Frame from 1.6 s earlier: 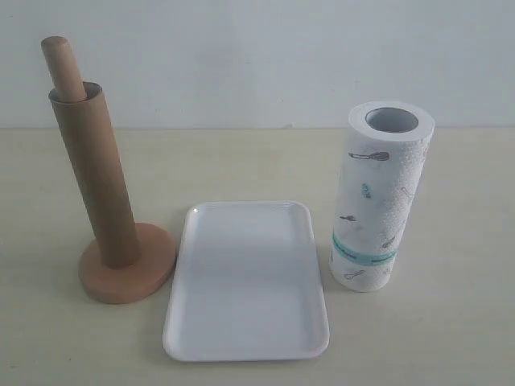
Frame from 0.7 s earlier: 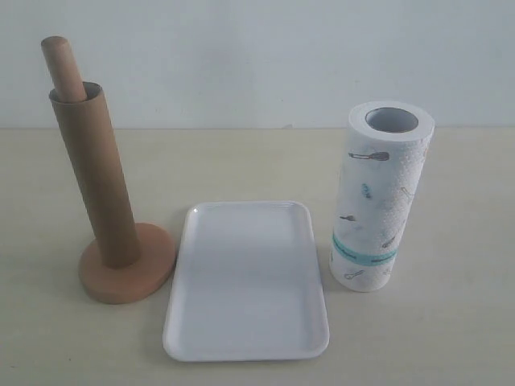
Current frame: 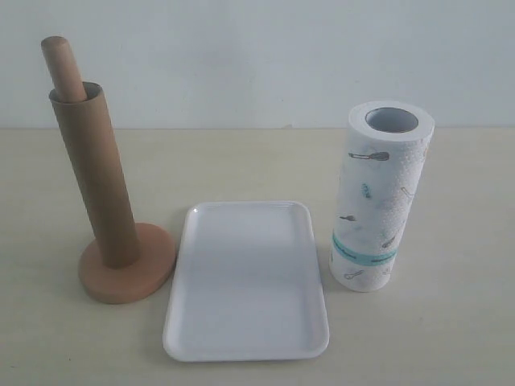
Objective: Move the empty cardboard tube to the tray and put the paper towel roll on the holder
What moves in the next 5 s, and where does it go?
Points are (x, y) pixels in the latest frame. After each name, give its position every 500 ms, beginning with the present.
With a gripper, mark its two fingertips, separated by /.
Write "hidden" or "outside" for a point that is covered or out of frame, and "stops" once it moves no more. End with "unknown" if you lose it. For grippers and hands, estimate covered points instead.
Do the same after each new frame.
brown cardboard tube: (98, 175) (98, 175) (98, 175) (98, 175) (98, 175) (98, 175) (97, 174) (94, 172) (89, 141) (64, 53) (56, 10)
robot's left gripper: outside outside outside outside outside (26, 146)/(78, 156) (58, 128)/(106, 141) (83, 128)/(126, 138) (87, 88)/(119, 95) outside outside

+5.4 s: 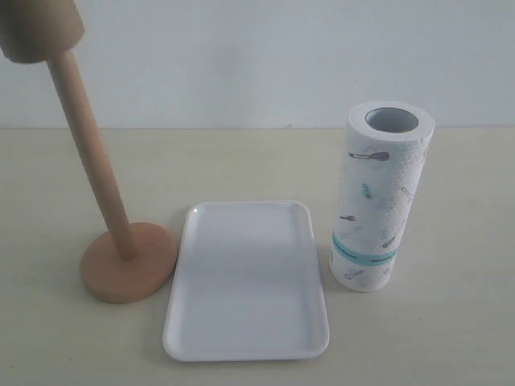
brown cardboard tube: (40, 26) (133, 117) (211, 172) (228, 216) (247, 234) (263, 234) (283, 247) (280, 249) (264, 249) (245, 249) (230, 249)
robot's left gripper: outside outside/(195, 2) (230, 120)/(257, 105) (237, 162)/(264, 146) (248, 211)/(277, 196) (259, 177)/(288, 167) (253, 179)/(290, 167) (254, 180)/(293, 167) (292, 107)/(295, 107) outside outside

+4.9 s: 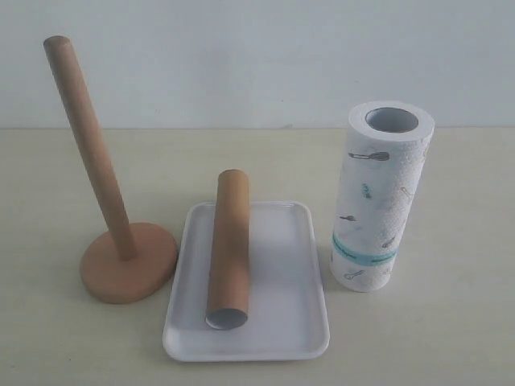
brown cardboard tube: (230, 249) (228, 249) (247, 249) (242, 249) (232, 250) (238, 249) (240, 249) (241, 249) (240, 249) stops

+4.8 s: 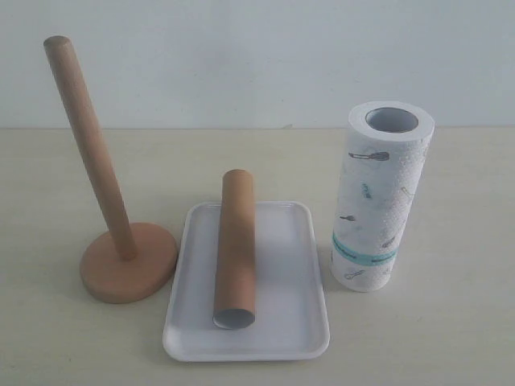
white printed paper towel roll: (378, 194) (378, 194) (378, 194) (378, 194) (378, 194) (378, 194) (378, 194) (379, 193) (381, 188) (383, 182) (383, 179)
robot's right gripper: outside outside outside outside (461, 248)/(461, 248) (391, 250)/(462, 218) (391, 247)/(462, 221) (392, 231)/(467, 197) (347, 213)/(414, 184) (329, 186)/(383, 171) (361, 173)/(419, 167)

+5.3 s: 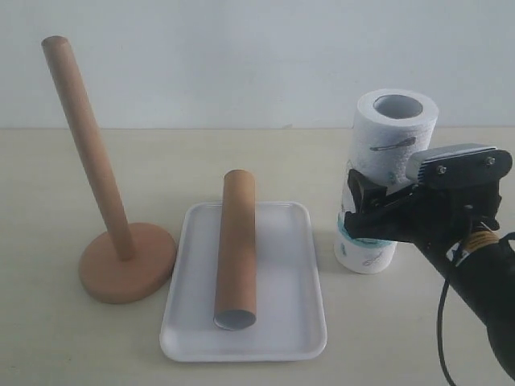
white printed paper towel roll: (382, 179) (375, 180) (401, 96) (292, 61) (159, 23) (82, 6) (61, 25) (67, 54) (78, 82) (103, 110) (112, 138)
robot's right gripper: (351, 177)/(408, 168) (345, 180)/(402, 167) (365, 94)/(435, 72) outside outside outside outside outside (31, 55)/(103, 37) (75, 109)/(142, 91) (80, 139)/(144, 118)

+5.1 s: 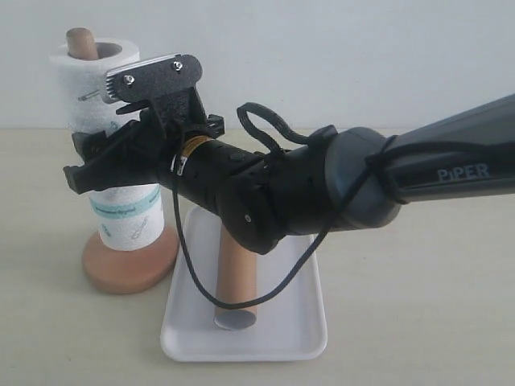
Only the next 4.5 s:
white printed paper towel roll: (112, 142) (109, 163) (108, 169) stops
robot's right gripper: (79, 140)/(143, 119) (79, 151)/(146, 127) (72, 151)/(151, 122) (100, 175)/(184, 139) (196, 173)/(197, 172) (197, 174)/(198, 173) (243, 167)/(244, 165) (430, 160)/(431, 159) outside outside

